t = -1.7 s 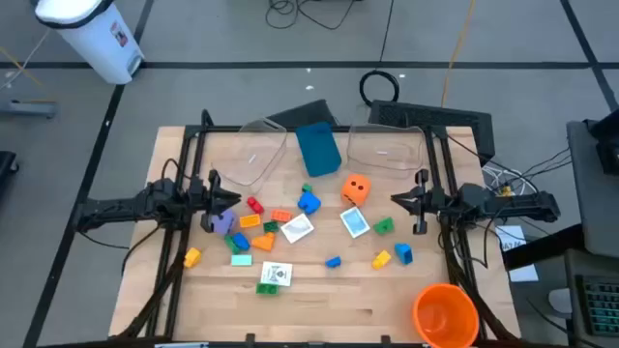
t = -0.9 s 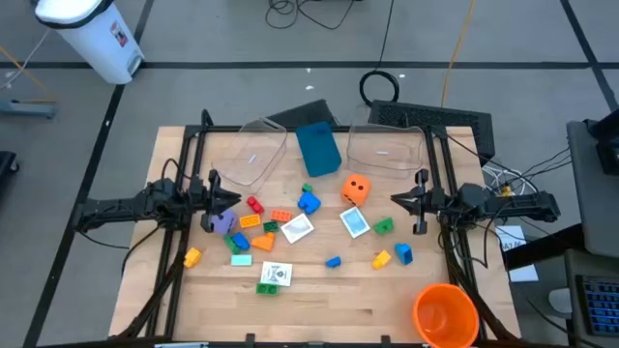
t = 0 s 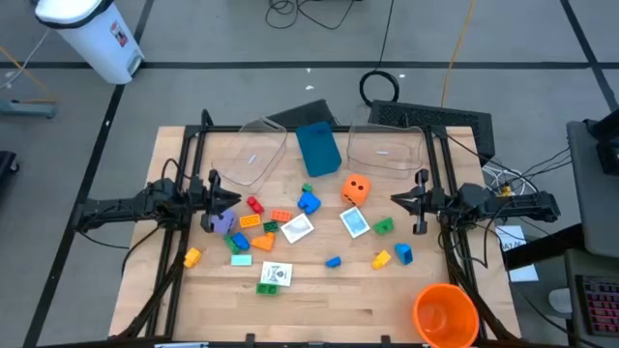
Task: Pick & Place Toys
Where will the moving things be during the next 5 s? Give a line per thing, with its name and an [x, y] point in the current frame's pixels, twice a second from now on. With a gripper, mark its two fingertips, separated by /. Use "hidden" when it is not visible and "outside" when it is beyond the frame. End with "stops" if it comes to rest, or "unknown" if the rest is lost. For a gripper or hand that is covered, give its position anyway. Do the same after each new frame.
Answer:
robot's left gripper: [242, 197]/[241, 201] [242, 197]/[241, 201] [242, 197]/[241, 201] [242, 197]/[241, 201] [242, 197]/[241, 200] [232, 182]/[232, 185] [239, 183]/[239, 186] [257, 183]/[257, 187] [299, 192]/[299, 196] [298, 185]/[298, 189] [297, 207]/[296, 210]
robot's right gripper: [390, 200]/[390, 199] [391, 200]/[391, 199] [394, 196]/[394, 195] [395, 194]/[395, 191] [367, 206]/[367, 196] [351, 209]/[352, 194] stops

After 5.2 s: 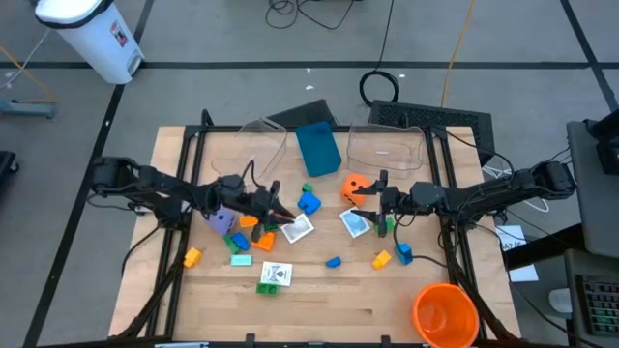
robot's left gripper: [296, 222]/[294, 226] [292, 242]/[291, 246] [289, 209]/[289, 213] [282, 188]/[282, 198] stops
robot's right gripper: [351, 210]/[352, 193] [351, 210]/[352, 193] [351, 206]/[352, 190] [351, 196]/[354, 180] [351, 196]/[353, 180] [355, 208]/[357, 188] [365, 225]/[364, 208] [377, 236]/[373, 220] [383, 235]/[378, 220] [382, 232]/[377, 217] [383, 230]/[379, 215]

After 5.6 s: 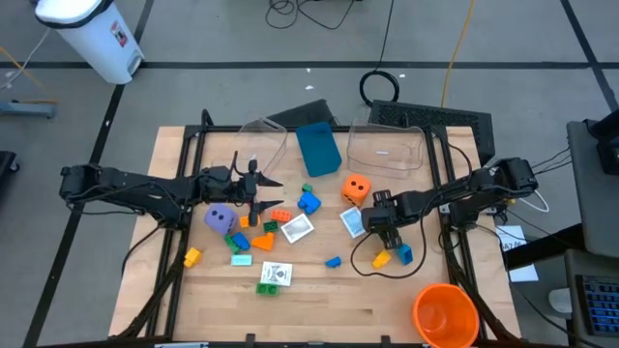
robot's right gripper: [382, 229]/[379, 215] [381, 227]/[379, 217] [381, 227]/[379, 218] [380, 225]/[379, 215] [362, 221]/[362, 211] [367, 217]/[367, 209] [369, 222]/[369, 209] [373, 221]/[373, 207] [376, 219]/[376, 209] stops

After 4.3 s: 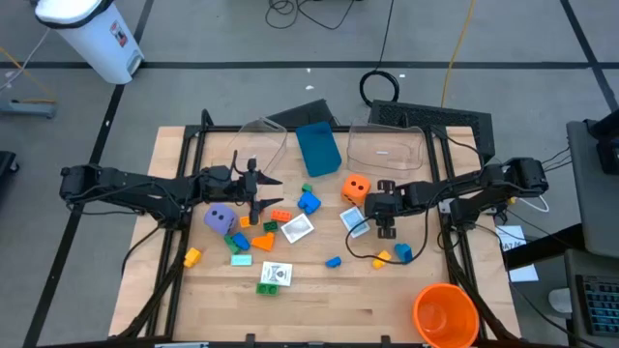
green toy block: hidden hidden hidden hidden [353, 217] [353, 217] [352, 222] [356, 223] [367, 218] [374, 215] [374, 215]
blue and white card box: [355, 222] [355, 222] [355, 222] [355, 222] [355, 222] [355, 222] [355, 222] [356, 222] [365, 220] [372, 219] [372, 219]
robot's right gripper: [377, 217]/[377, 208] [377, 215]/[377, 210] [378, 215]/[378, 210] [371, 211]/[372, 206] [364, 199]/[364, 199] [350, 214]/[350, 209] [338, 233]/[337, 221] [347, 235]/[347, 224] [372, 227]/[374, 217] [366, 217]/[369, 207] [351, 211]/[355, 202]

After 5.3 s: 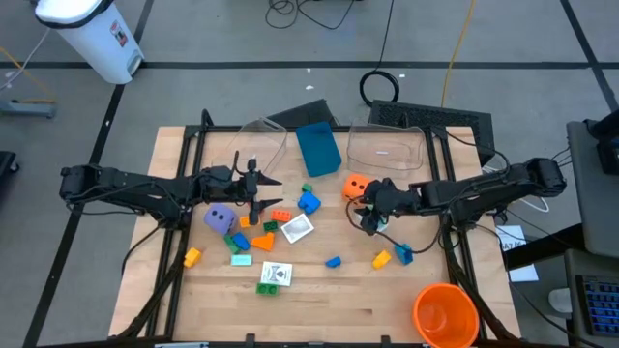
green toy block: hidden hidden hidden hidden hidden hidden hidden [326, 200] [316, 208] stops
robot's left gripper: [283, 184]/[284, 200] [283, 184]/[284, 199] [283, 183]/[284, 198] [283, 183]/[284, 198] [283, 183]/[284, 198] [283, 183]/[284, 198] [284, 181]/[285, 196] [291, 186]/[290, 201] [303, 195]/[299, 210] [326, 204]/[320, 219] [326, 203]/[320, 218]
robot's right gripper: [355, 211]/[360, 203] [363, 216]/[370, 209] [373, 214]/[381, 208] [374, 218]/[381, 211] [377, 221]/[383, 215] [381, 219]/[381, 218] [367, 206]/[368, 205] [329, 197]/[330, 197] [314, 208]/[314, 207] stops

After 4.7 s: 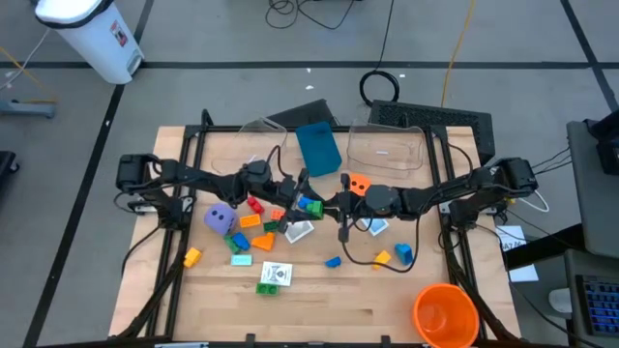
green toy block: [315, 209] [315, 206] [317, 204] [317, 202] [317, 202] [312, 192] [306, 180] [297, 167] [280, 158] [261, 151] [252, 147]
robot's left gripper: [327, 205]/[320, 220] [326, 201]/[320, 216] [322, 199]/[316, 216] [326, 196]/[320, 213] [325, 201]/[321, 210] [325, 200]/[322, 209] [322, 186]/[319, 195] [303, 163]/[303, 172] [285, 153]/[287, 162] [265, 148]/[267, 156] [249, 142]/[252, 150]
robot's right gripper: [314, 208]/[314, 207] [313, 205]/[313, 204] [315, 202]/[315, 202] [315, 201]/[315, 201] [315, 201]/[315, 200] [314, 205]/[315, 196] [331, 204]/[332, 188] [348, 202]/[350, 187] [359, 203]/[361, 189] stops

